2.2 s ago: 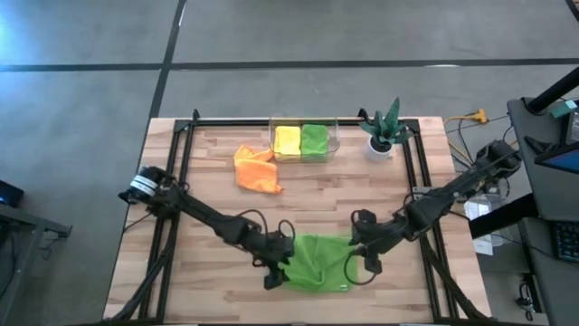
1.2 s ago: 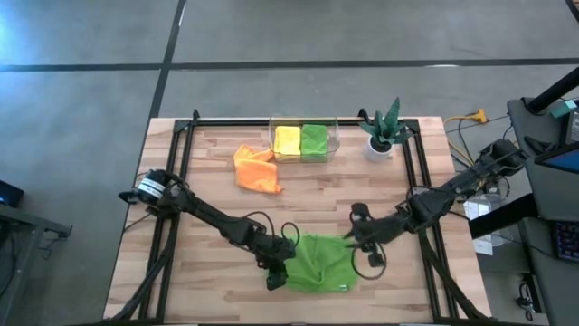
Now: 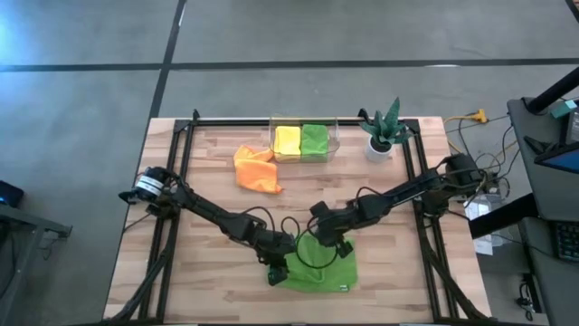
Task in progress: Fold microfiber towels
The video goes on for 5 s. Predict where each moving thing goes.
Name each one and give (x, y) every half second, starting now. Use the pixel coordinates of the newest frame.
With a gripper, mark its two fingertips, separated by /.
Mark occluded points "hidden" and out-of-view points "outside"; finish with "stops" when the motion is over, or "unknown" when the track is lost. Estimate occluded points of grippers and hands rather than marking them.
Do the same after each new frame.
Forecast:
green microfiber towel: (318, 263) (313, 258) (307, 235) (305, 234) (305, 241) (304, 244) (304, 246) stops
robot's left gripper: (288, 271)/(288, 272) (284, 235)/(284, 235) (276, 180)/(276, 180) (275, 198)/(275, 198) (275, 221)/(275, 221) (269, 239)/(269, 239) (270, 248)/(270, 248) (267, 260)/(267, 260) (269, 267)/(269, 267) (270, 263)/(269, 272) (272, 257)/(273, 266)
robot's right gripper: (318, 240)/(315, 235) (328, 217)/(328, 217) (340, 185)/(340, 185) (346, 192)/(346, 192) (346, 223)/(346, 223) (346, 256)/(346, 256) (344, 269)/(344, 269) (347, 268)/(347, 268) (348, 270)/(348, 270) (350, 278)/(351, 273) (335, 267)/(336, 262)

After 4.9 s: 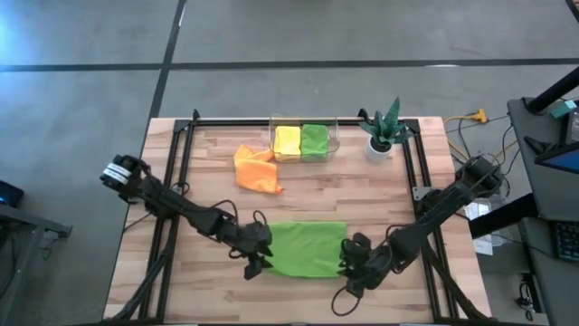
robot's left gripper: (272, 257)/(273, 267) (269, 269)/(270, 273) (258, 278)/(258, 281) (268, 270)/(268, 273) (286, 246)/(286, 249) (291, 232)/(292, 235) (283, 231)/(284, 234) (272, 225)/(273, 228) (279, 225)/(279, 228) (281, 222)/(281, 225) (275, 240)/(275, 244)
robot's right gripper: (337, 271)/(338, 266) (336, 269)/(337, 266) (337, 271)/(338, 268) (339, 267)/(340, 265) (331, 253)/(332, 251) (313, 223)/(314, 221) (327, 229)/(328, 227) (329, 226)/(330, 225) (324, 253)/(325, 251) (335, 274)/(336, 272) (344, 253)/(345, 251)

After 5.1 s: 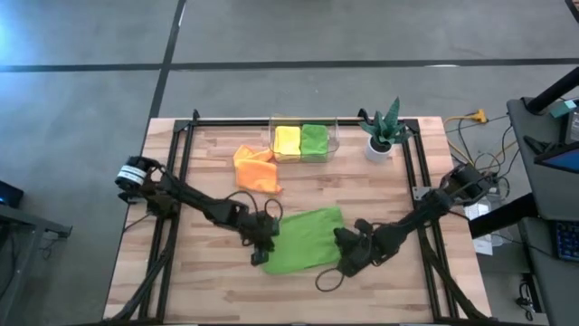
green microfiber towel: (302, 241) (300, 229) (301, 227) (302, 233) (304, 239) (314, 249) stops
robot's left gripper: (274, 247)/(274, 250) (276, 263)/(277, 266) (265, 225)/(265, 229) (239, 212)/(239, 212) (238, 213)/(238, 214) (252, 219)/(252, 219) (271, 228)/(271, 228) (284, 207)/(287, 208) (289, 210)/(295, 210) (289, 208)/(296, 210) (292, 200)/(299, 202)
robot's right gripper: (342, 247)/(343, 245) (333, 218)/(333, 216) (305, 236)/(305, 234) (276, 251)/(276, 250) (297, 278)/(297, 276) (328, 284)/(329, 282) (356, 232)/(358, 232) (351, 216)/(357, 219) (345, 211)/(354, 212) stops

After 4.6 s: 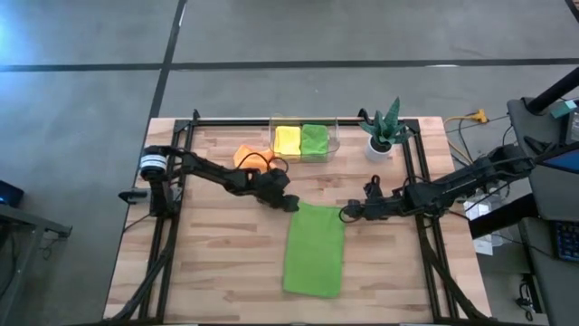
green microfiber towel: (314, 249) (314, 249) (314, 249) (314, 249) (315, 248) (316, 248) (316, 248) (317, 239) (316, 236) (318, 239) (316, 245)
robot's left gripper: (290, 204)/(298, 206) (292, 200)/(300, 202) (293, 200)/(301, 202) (293, 201)/(301, 203) (291, 208)/(299, 211) (294, 204)/(297, 205) (300, 206)/(302, 207) (305, 197)/(305, 197) (308, 195)/(308, 195) (306, 204)/(306, 204) (305, 217)/(305, 217)
robot's right gripper: (344, 211)/(352, 212) (344, 213)/(352, 213) (335, 217)/(344, 216) (333, 217)/(341, 216) (340, 216)/(341, 216) (340, 216)/(340, 216) (339, 216)/(339, 216) (339, 207)/(339, 207) (340, 204)/(340, 204) (343, 212)/(343, 212) (342, 224)/(342, 224)

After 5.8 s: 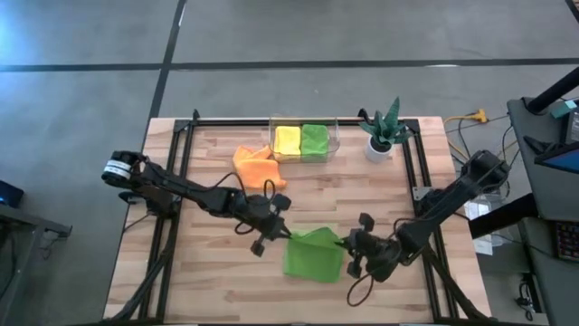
green microfiber towel: (314, 254) (314, 258) (318, 262) (323, 266) (327, 269) (327, 268) (326, 267) stops
robot's left gripper: (293, 238)/(293, 238) (288, 257)/(288, 257) (292, 266)/(292, 266) (292, 266)/(292, 266) (302, 257)/(296, 267) (311, 260)/(307, 267) (308, 250)/(306, 253) (307, 247)/(306, 251) (311, 244)/(310, 248) (312, 247)/(311, 251) (312, 248)/(307, 258)
robot's right gripper: (336, 241)/(336, 241) (331, 264)/(331, 264) (338, 269)/(338, 269) (342, 278)/(342, 278) (342, 281)/(342, 281) (341, 282)/(341, 282) (344, 292)/(344, 292) (346, 306)/(346, 301) (340, 290)/(342, 284) (333, 284)/(336, 278) (333, 286)/(336, 279)

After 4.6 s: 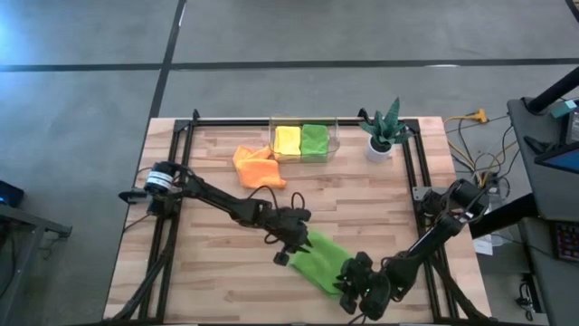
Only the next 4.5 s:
robot's left gripper: (312, 247)/(310, 251) (312, 247)/(307, 259) (312, 246)/(307, 259) (313, 247)/(308, 260) (303, 245)/(297, 257) (313, 227)/(309, 241) (308, 198)/(311, 212) (301, 203)/(302, 216) stops
robot's right gripper: (333, 284)/(336, 278) (334, 285)/(336, 278) (335, 276)/(342, 265) (335, 284)/(345, 264) (341, 284)/(351, 262) (343, 279)/(351, 257) (349, 264)/(367, 255) (350, 253)/(367, 252) (349, 254)/(364, 253) (352, 260)/(361, 258)

